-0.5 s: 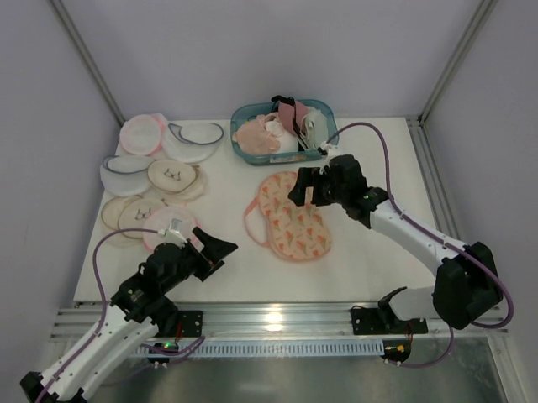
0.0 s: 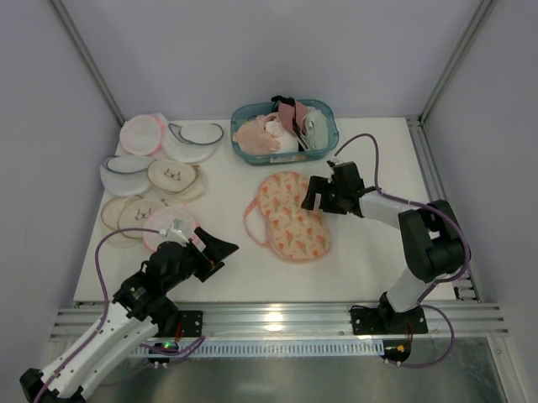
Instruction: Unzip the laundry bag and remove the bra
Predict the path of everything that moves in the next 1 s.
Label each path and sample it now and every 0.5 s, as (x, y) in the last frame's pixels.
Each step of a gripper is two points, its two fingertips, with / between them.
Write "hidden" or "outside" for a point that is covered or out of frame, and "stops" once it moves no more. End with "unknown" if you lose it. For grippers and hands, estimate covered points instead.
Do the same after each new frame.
peach patterned laundry bag: (292, 217) (285, 242) (279, 266)
robot's right gripper: (303, 207)/(326, 209) (304, 216)/(304, 216) (289, 247)/(309, 245)

